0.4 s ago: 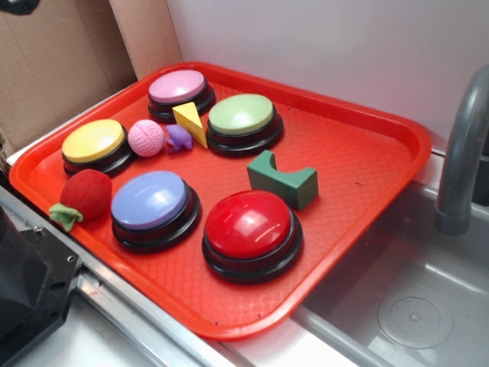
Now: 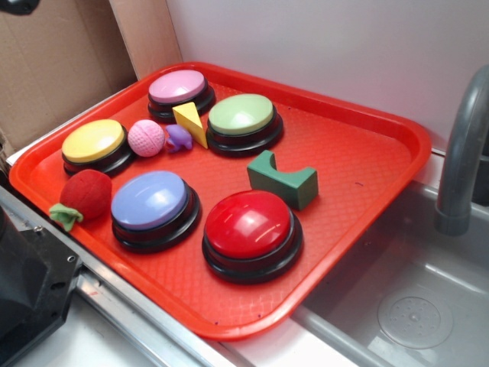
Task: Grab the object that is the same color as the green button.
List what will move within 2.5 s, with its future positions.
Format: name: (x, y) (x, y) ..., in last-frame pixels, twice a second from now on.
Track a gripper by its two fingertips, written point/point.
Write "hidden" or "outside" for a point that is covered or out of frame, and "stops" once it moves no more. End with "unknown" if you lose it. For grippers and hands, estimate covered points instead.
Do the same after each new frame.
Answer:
green arch block: (283, 181) (283, 181) (283, 181) (283, 181) (286, 187) (290, 192)
robot's right gripper: outside/(17, 16) (58, 55)/(122, 51) (155, 111)/(221, 97) (224, 163)/(285, 149) (248, 195)/(309, 183) (254, 198)/(294, 191)

